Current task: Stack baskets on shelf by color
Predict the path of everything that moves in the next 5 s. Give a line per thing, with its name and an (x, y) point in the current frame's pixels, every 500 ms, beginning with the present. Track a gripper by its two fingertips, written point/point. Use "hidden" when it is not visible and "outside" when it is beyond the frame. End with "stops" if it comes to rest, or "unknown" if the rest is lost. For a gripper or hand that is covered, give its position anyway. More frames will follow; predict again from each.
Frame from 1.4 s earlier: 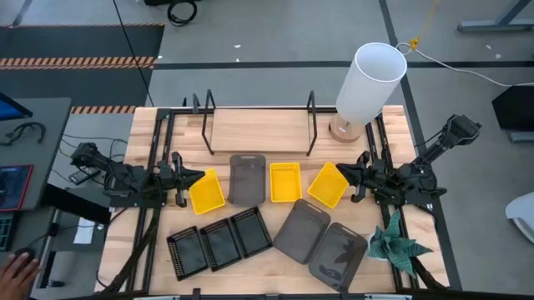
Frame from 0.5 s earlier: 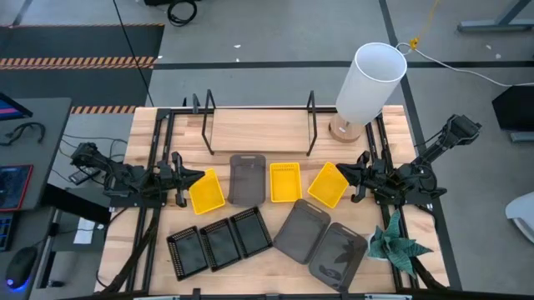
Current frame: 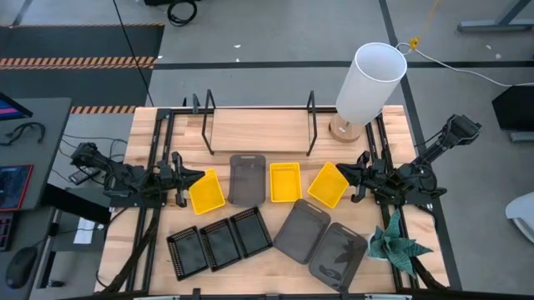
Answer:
robot's right gripper: (336, 165)/(336, 164) (336, 165)/(336, 164) (336, 165)/(336, 164) (336, 165)/(336, 164) (336, 165)/(336, 164) (336, 165)/(336, 164) (337, 163)/(337, 162) (326, 170)/(326, 169) (304, 195)/(305, 193) (307, 209)/(310, 203) (310, 207)/(313, 201)

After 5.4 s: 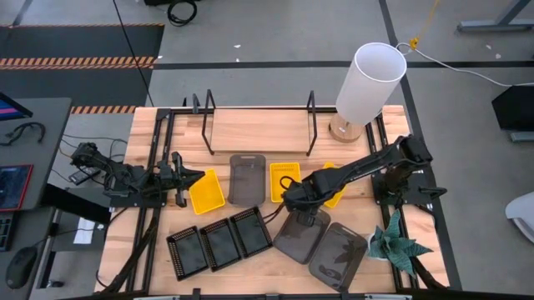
gray translucent basket: (302, 231) (302, 231) (304, 230) (306, 228) (326, 244) (338, 255) stops
robot's right gripper: (307, 207)/(309, 200) (308, 208)/(310, 204) (309, 206)/(309, 205) (310, 200)/(310, 200) (329, 214)/(329, 214) (343, 223)/(343, 223) (349, 230)/(349, 230) (346, 230)/(349, 224) (347, 226)/(347, 226) (346, 229)/(346, 229) (343, 229)/(345, 224)

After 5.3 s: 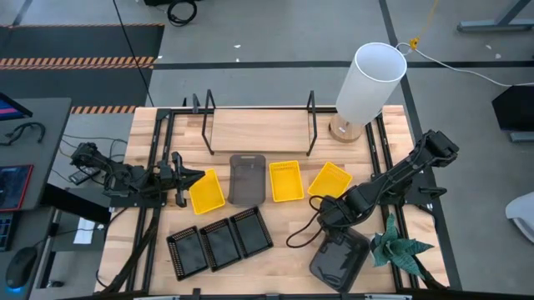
gray translucent basket: (340, 258) (331, 253) (320, 250) stops
gray translucent basket: (339, 257) (331, 253) (320, 250) stops
gray translucent basket: (247, 180) (247, 180) (247, 180) (247, 180) (247, 180) (247, 180) (247, 179) (251, 181) (266, 200) (297, 240) (313, 242)
robot's right gripper: (339, 227)/(342, 221) (327, 228)/(329, 222) (305, 223)/(306, 217) (276, 210)/(277, 204) (246, 206)/(247, 199) (238, 208)/(238, 202) (240, 205)/(240, 205) (242, 201)/(242, 201) (250, 235)/(250, 235) (281, 273)/(281, 273) (300, 278)/(300, 278)

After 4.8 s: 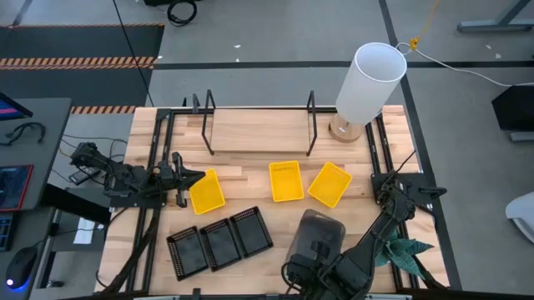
gray translucent basket: (318, 248) (318, 248) (318, 248) (318, 248) (318, 247) (316, 248) (306, 233) (291, 195) (276, 157) (281, 137) (287, 124)
gray translucent basket: (318, 248) (318, 248) (318, 248) (318, 248) (318, 248) (316, 247) (306, 232) (291, 195) (276, 157) (281, 138) (287, 125)
gray translucent basket: (311, 243) (318, 240) (319, 245) (318, 246) (318, 247) (316, 248) (306, 234) (291, 195) (276, 155) (281, 135) (287, 122)
robot's right gripper: (295, 274)/(295, 274) (305, 274)/(305, 273) (308, 277)/(308, 274) (302, 282)/(307, 272) (306, 279)/(309, 271) (303, 282)/(303, 281) (286, 275)/(286, 274) (273, 231)/(273, 230) (272, 184)/(271, 183) (275, 151)/(275, 150) (283, 149)/(283, 147)

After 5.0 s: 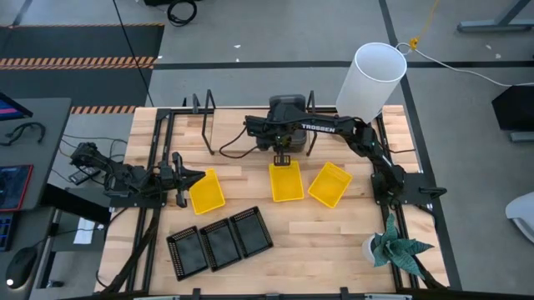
robot's right gripper: (283, 149)/(283, 147) (284, 151)/(284, 145) (276, 151)/(277, 143) (265, 167)/(265, 156) (238, 189)/(239, 178) (238, 215)/(240, 204) (252, 223)/(252, 212) (277, 208)/(278, 197) (286, 205)/(286, 195) (288, 201)/(288, 200) (287, 200)/(287, 199)

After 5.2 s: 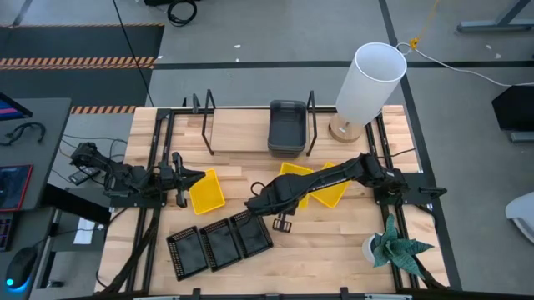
yellow basket: (294, 186) (308, 183) (323, 181) (328, 182) (317, 190) (299, 194) stops
yellow basket: (330, 184) (330, 184) (330, 184) (327, 186) (317, 190) (300, 195) stops
robot's right gripper: (288, 206)/(289, 206) (292, 209)/(292, 209) (322, 198)/(322, 198) (322, 197)/(322, 197) (310, 206)/(311, 204) (290, 218)/(291, 212) (274, 213)/(275, 205) (238, 209)/(238, 202) (211, 209)/(211, 202) (214, 213)/(212, 206) (219, 210)/(219, 208)

